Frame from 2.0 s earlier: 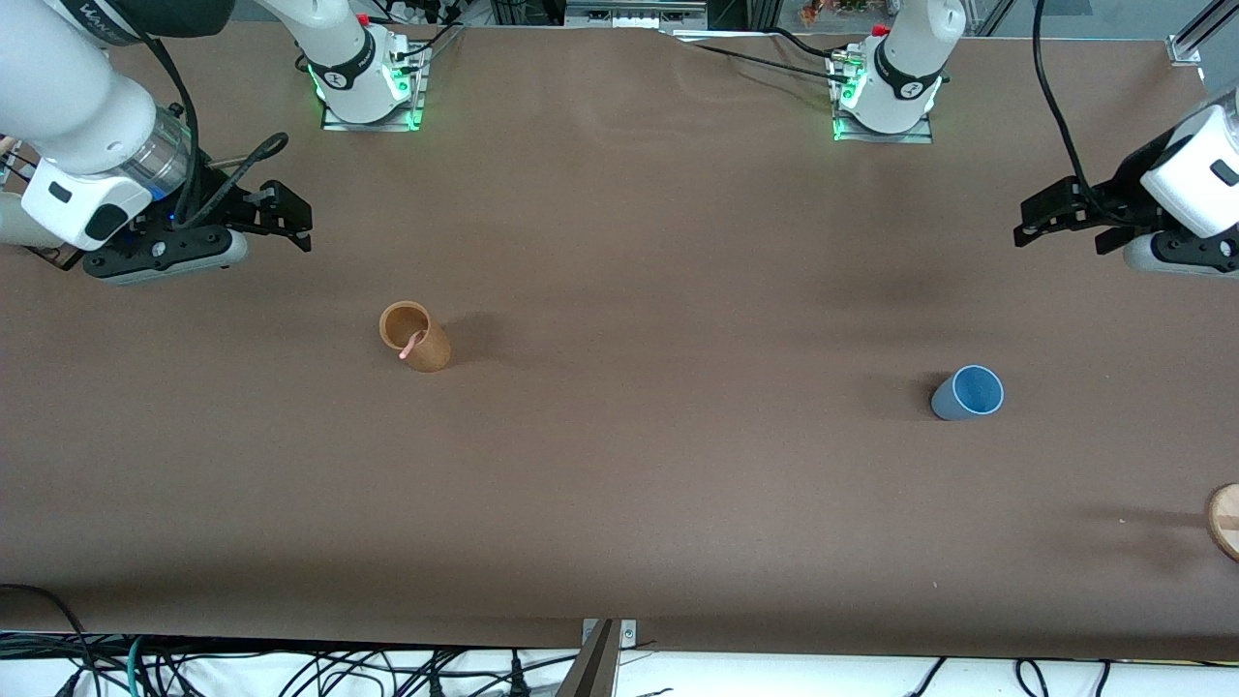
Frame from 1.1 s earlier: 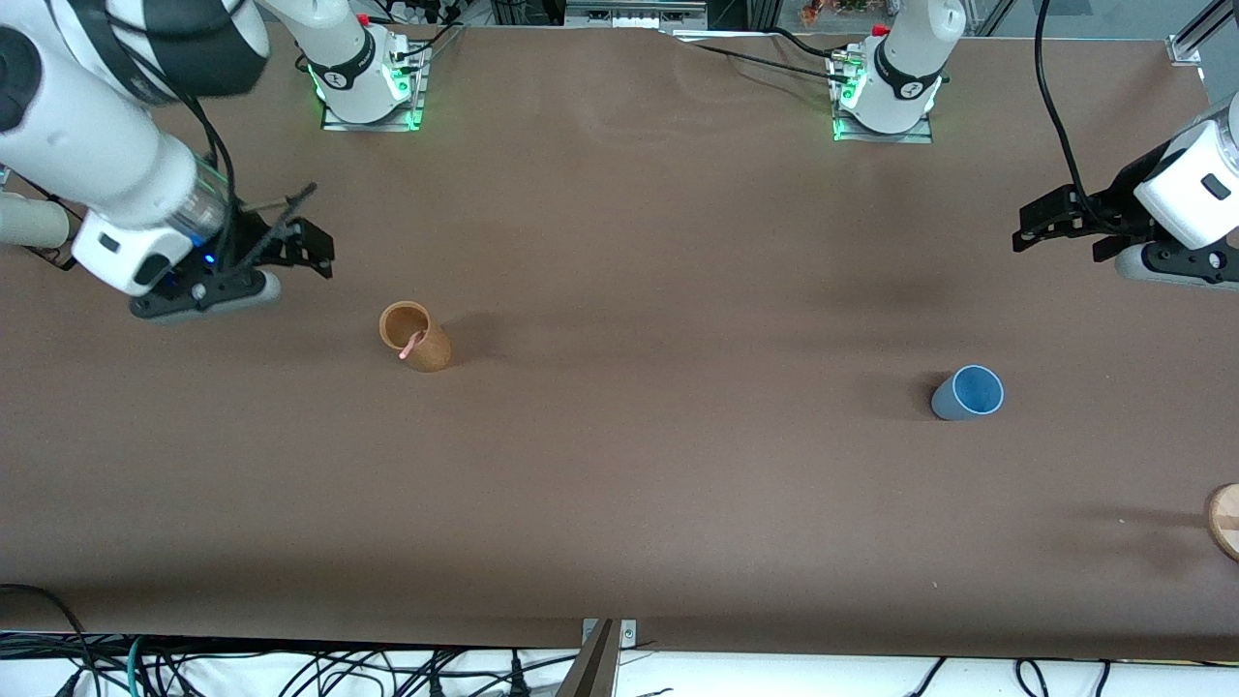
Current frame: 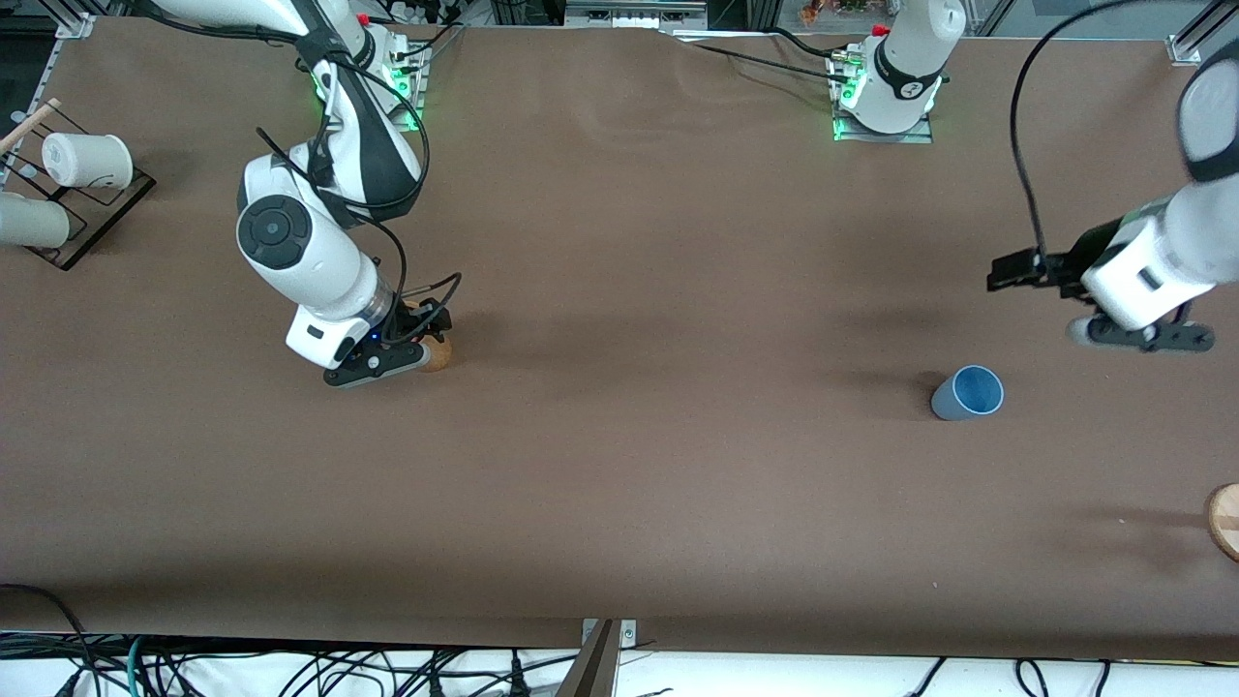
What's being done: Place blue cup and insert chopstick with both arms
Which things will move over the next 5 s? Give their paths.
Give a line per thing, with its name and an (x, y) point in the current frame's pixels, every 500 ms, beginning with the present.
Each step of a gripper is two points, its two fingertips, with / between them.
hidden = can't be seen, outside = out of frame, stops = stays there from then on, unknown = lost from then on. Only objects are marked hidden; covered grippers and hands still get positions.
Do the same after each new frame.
blue cup: (966, 393) (966, 393) (966, 393) (966, 393) (966, 393) (939, 390) (805, 374) (699, 364) (688, 366) hidden hidden
robot's left gripper: (986, 288)/(1053, 295) (944, 360)/(1003, 363) (929, 383)/(984, 385) (921, 390)/(970, 391) (932, 393)/(942, 393) (925, 399)/(928, 399) (771, 383)/(774, 384) (661, 359)/(664, 359) (657, 366)/(661, 366) (641, 369)/(680, 374) (634, 355)/(689, 360)
robot's right gripper: (382, 352)/(437, 336) (392, 358)/(433, 346) (404, 356)/(422, 351) (409, 355)/(414, 353) (398, 353)/(403, 352) (361, 332)/(367, 330) (316, 329)/(322, 327) (316, 329)/(323, 327) (318, 329)/(325, 327) (322, 328)/(329, 326) (353, 325)/(359, 323)

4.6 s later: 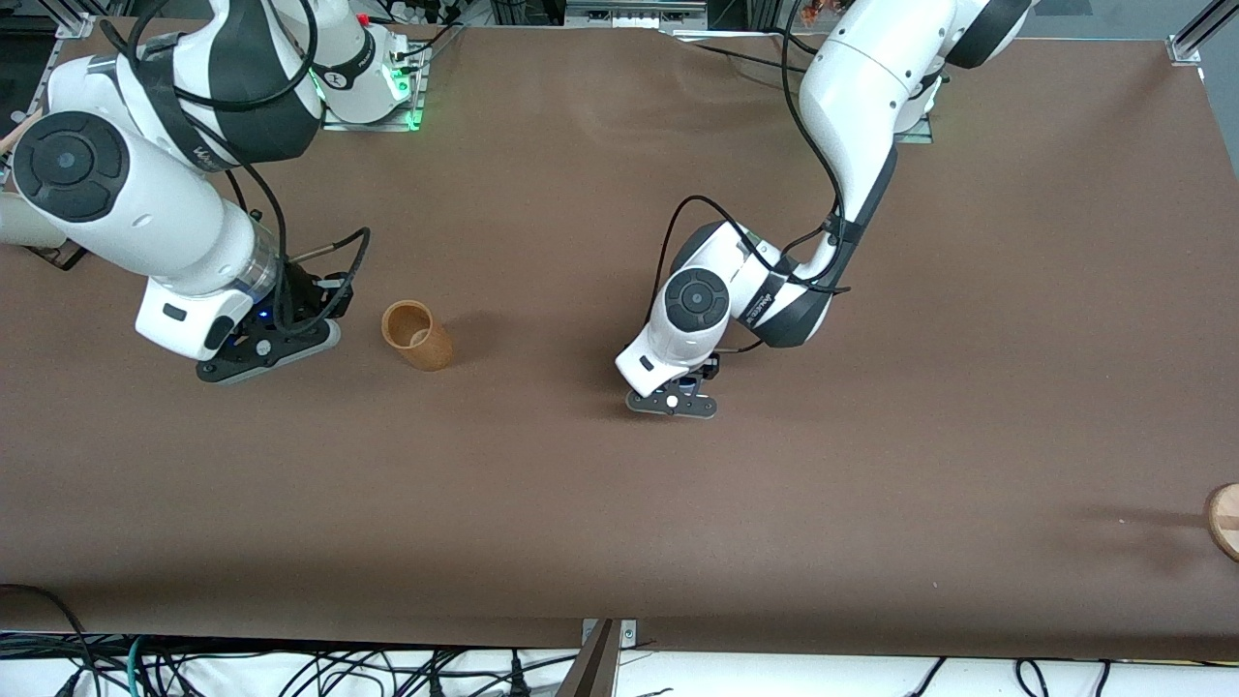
pink chopstick: hidden hidden hidden hidden hidden (670, 351) (678, 362) (678, 378) stops
robot's left gripper: (638, 369)/(682, 374) (638, 354)/(695, 359) (782, 359)/(850, 363) (1027, 324)/(1105, 333) (1053, 256)/(1129, 265) (1040, 254)/(1114, 263) stops
robot's right gripper: (325, 328)/(331, 325) (364, 326)/(370, 324) (455, 340)/(461, 339) (578, 341)/(584, 340) (647, 338)/(653, 337) (655, 347)/(661, 347) (660, 369)/(665, 369) (648, 374)/(667, 373) (570, 344)/(634, 346) (414, 330)/(486, 322) (274, 268)/(351, 253)

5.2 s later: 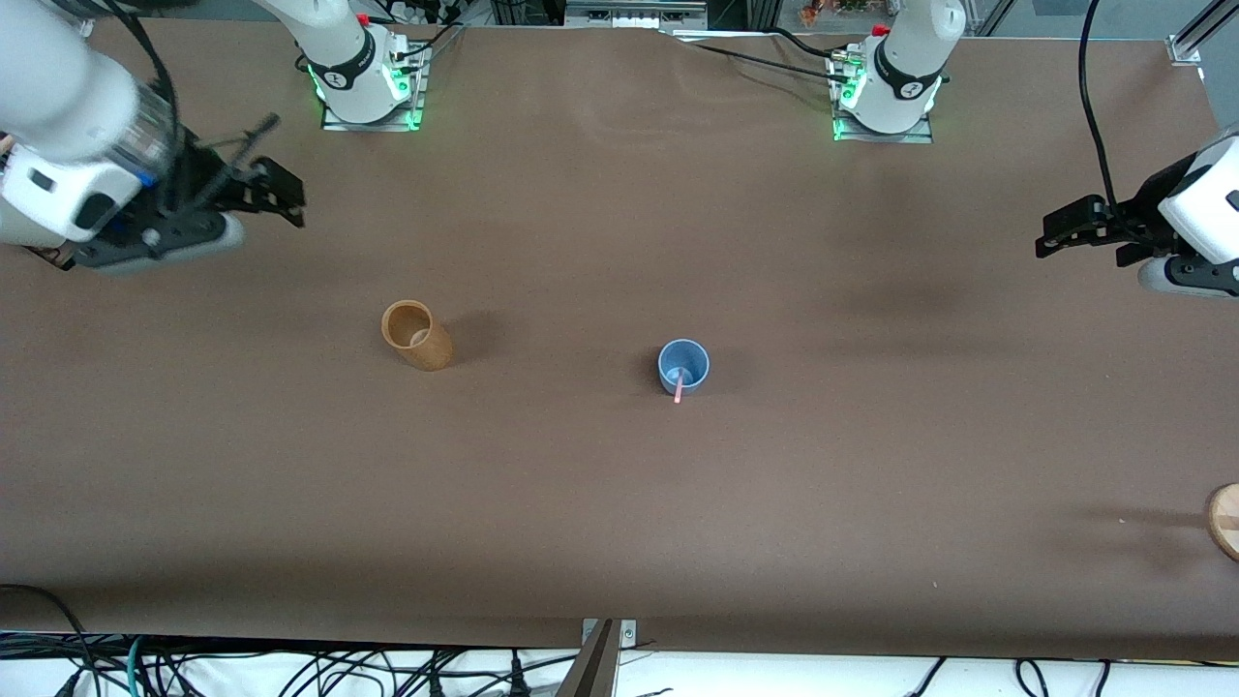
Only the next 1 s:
robot's right gripper: (221, 238)/(299, 221) (188, 212)/(264, 193) (170, 223)/(246, 206)

